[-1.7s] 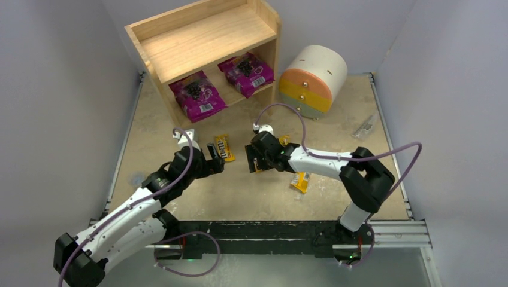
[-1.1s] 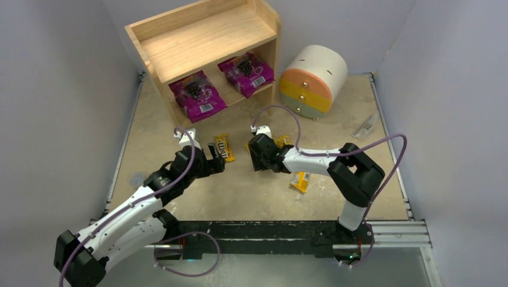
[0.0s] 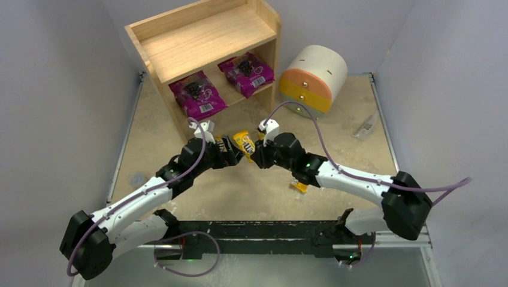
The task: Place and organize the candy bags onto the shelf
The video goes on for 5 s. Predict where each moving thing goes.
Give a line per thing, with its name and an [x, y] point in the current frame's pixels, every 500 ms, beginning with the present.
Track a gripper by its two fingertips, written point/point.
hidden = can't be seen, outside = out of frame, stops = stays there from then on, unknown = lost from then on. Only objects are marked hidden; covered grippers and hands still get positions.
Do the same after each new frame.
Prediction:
yellow M&M's bag: [246, 146] [247, 85] [248, 23] [243, 22] [243, 25] stops
yellow M&M's bag: [225, 148] [225, 148] [225, 148] [225, 148] [225, 148] [225, 148] [225, 148] [225, 148] [225, 146] [234, 139] [242, 133]
robot's left gripper: [225, 155]/[243, 153] [219, 146]/[237, 146] [213, 151]/[232, 150] [210, 153]/[230, 151] [210, 154]/[230, 151] [208, 158]/[228, 154] [211, 161]/[226, 158] [210, 155]/[223, 151] [221, 150]/[223, 150] [231, 144]/[232, 144] [241, 138]/[241, 138]
robot's right gripper: [251, 156]/[256, 153] [253, 105]/[259, 103] [254, 30]/[261, 27] [243, 33]/[259, 24] [242, 33]/[269, 20] [267, 71]/[293, 57] [269, 121]/[288, 109] [271, 125]/[289, 113] [271, 127]/[289, 116] [266, 143]/[282, 138] [250, 137]/[258, 135]

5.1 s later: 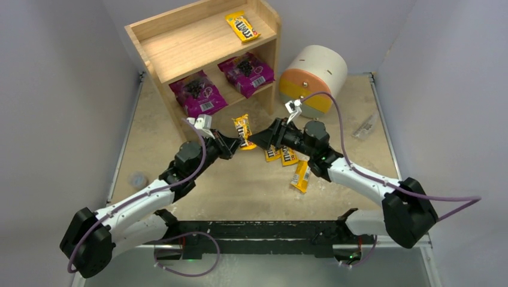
yellow M&M's bag: [244, 132] [241, 126] [234, 121] [239, 121] [235, 91] [227, 56] [224, 37] [224, 37] [226, 38] stops
robot's left gripper: [241, 137]/[242, 138] [240, 134]/[240, 134] [234, 128]/[235, 128] [232, 130]/[240, 129] [213, 136]/[229, 135] [211, 144]/[228, 143] [209, 146]/[227, 145] [207, 148]/[225, 146] [207, 148]/[225, 146] [208, 150]/[227, 148] [210, 152]/[230, 151]
robot's right gripper: [248, 137]/[256, 135] [242, 143]/[248, 141] [238, 133]/[242, 132] [242, 130]/[242, 130] [254, 85]/[254, 85] [233, 59]/[234, 59] [228, 40]/[228, 40] [225, 42]/[229, 42] [235, 39]/[244, 39] [242, 44]/[263, 38] [287, 121]/[308, 120]

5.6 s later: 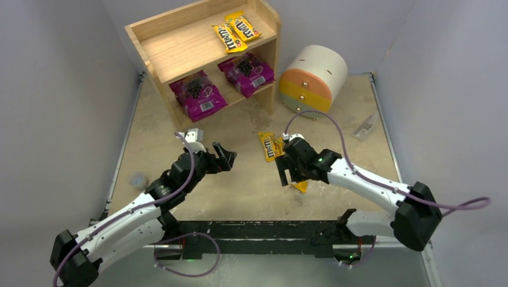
yellow M&M's bag: [302, 176] [302, 175] [301, 175] [281, 181] [260, 187] [261, 194] [262, 197] [263, 198] [263, 170] [256, 143] [252, 137]
robot's left gripper: [214, 154]/[235, 153] [212, 154]/[233, 153] [211, 155]/[232, 154] [232, 156]/[248, 170] [251, 174]/[249, 201] [256, 178]/[252, 204] [257, 188]/[255, 197] [257, 190]/[257, 192] [256, 165]/[256, 166] [247, 141]/[247, 142] [239, 139]/[239, 139]
robot's right gripper: [283, 180]/[304, 173] [288, 182]/[305, 180] [298, 179]/[299, 179] [262, 180]/[262, 180] [265, 197]/[265, 197] [270, 203]/[270, 203] [268, 204]/[268, 203] [268, 201]/[270, 196] [272, 174]/[284, 157] [267, 158]/[283, 149] [260, 142]/[268, 137]

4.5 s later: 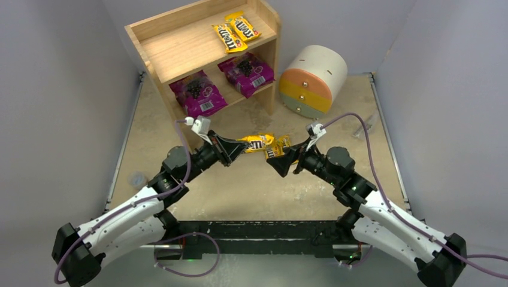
yellow M&M's bag: [256, 143] [252, 137] [248, 132] [249, 129] [251, 154] [249, 153] [245, 141] [242, 135] [240, 134] [243, 138] [245, 129]
robot's left gripper: [247, 142]/[248, 142] [239, 139]/[239, 139] [239, 134]/[239, 134] [236, 135]/[245, 137] [248, 146]/[259, 156] [258, 161]/[260, 164] [252, 147]/[255, 149] [241, 128]/[243, 128] [241, 128]/[243, 128] [240, 128]/[244, 129] [208, 135]/[222, 131]
robot's right gripper: [267, 158]/[283, 149] [260, 142]/[268, 137] [254, 129]/[256, 126] [254, 124]/[255, 124] [247, 149]/[248, 148] [251, 157]/[252, 155] [260, 152]/[272, 137] [252, 145]/[261, 139] [248, 140]/[251, 137] [250, 141]/[251, 140] [256, 139]/[257, 138]

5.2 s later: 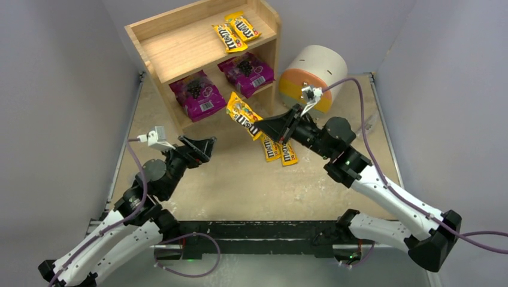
yellow M&M's bag: [245, 116] [217, 73] [194, 48] [194, 45] [198, 46] [201, 48] stops
robot's left gripper: [199, 142]/[215, 137] [207, 147]/[225, 145] [207, 147]/[225, 145] [206, 148]/[224, 146] [205, 148]/[223, 146] [205, 148]/[223, 146] [206, 149]/[224, 147] [208, 151]/[227, 149] [209, 153]/[228, 151] [209, 156]/[228, 155] [215, 162]/[233, 161]
robot's right gripper: [255, 122]/[257, 121] [229, 77]/[231, 76] [203, 54]/[204, 54] [204, 52]/[207, 52] [207, 47]/[211, 47] [210, 45]/[219, 45] [215, 38]/[227, 37] [227, 62]/[249, 52] [260, 111]/[283, 104] [232, 81]/[253, 66] [194, 54]/[213, 41]

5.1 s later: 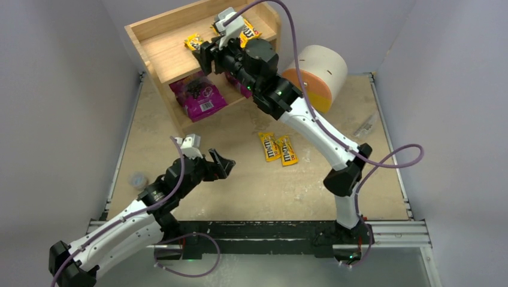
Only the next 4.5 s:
yellow M&M's bag: [202, 48] [198, 48] [198, 46] [200, 42] [204, 41] [209, 41] stops
robot's right gripper: [194, 50]/[211, 39] [196, 47]/[208, 40] [196, 50]/[210, 39] [199, 49]/[211, 40] [206, 45]/[218, 38] [197, 48]/[219, 36] [193, 43]/[222, 26] [208, 50]/[238, 32] [242, 84]/[267, 73] [273, 137]/[295, 133]

